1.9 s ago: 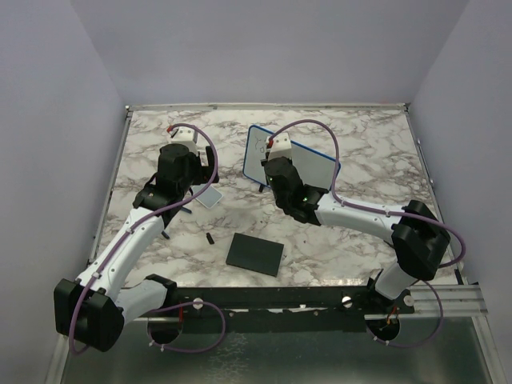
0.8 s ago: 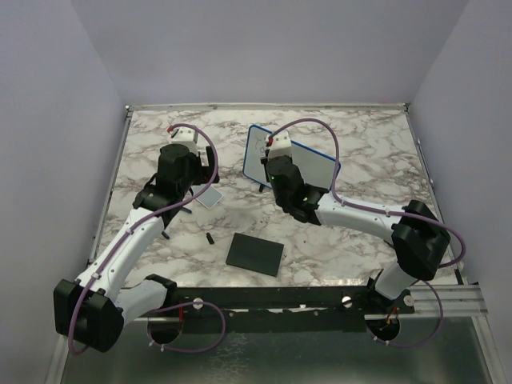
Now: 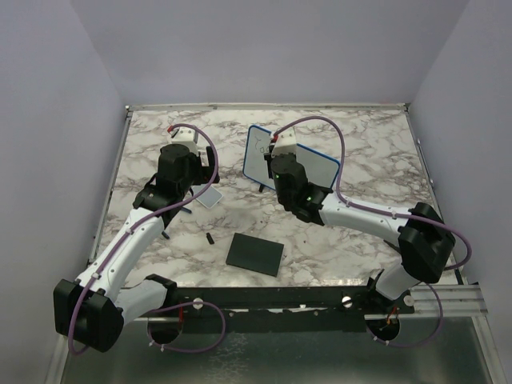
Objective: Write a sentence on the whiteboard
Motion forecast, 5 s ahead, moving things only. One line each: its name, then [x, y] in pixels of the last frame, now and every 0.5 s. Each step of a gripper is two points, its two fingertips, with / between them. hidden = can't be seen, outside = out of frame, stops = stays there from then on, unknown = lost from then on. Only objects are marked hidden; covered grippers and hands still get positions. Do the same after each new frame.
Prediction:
robot's right gripper: [276, 151]/[277, 151] [275, 158]/[276, 158] [275, 162]/[276, 161] [276, 165]/[277, 165] [279, 164]/[280, 164] stops

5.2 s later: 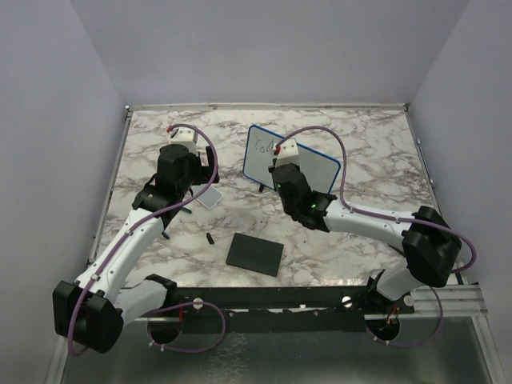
black whiteboard marker: [278, 159] [279, 160] [284, 160] [282, 160] [282, 161] [282, 162] [283, 164] [286, 164] [288, 165] [286, 165] [282, 167]

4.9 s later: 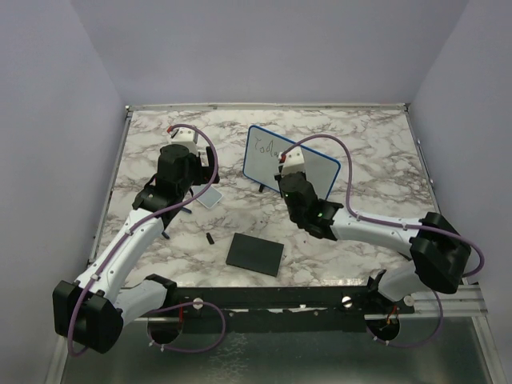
black whiteboard marker: [283, 167] [279, 168] [277, 167] [282, 167] [292, 168] [297, 167] [293, 168] [291, 168] [292, 168] stops
robot's right gripper: [286, 171]/[287, 171] [283, 172]/[284, 172] [280, 172]/[281, 172] [278, 169]/[279, 169] [294, 169]/[295, 169] [298, 170]/[299, 170] [296, 171]/[297, 170] [297, 167]/[298, 167] [297, 171]/[298, 171] [297, 177]/[298, 177] [297, 176]/[297, 175]

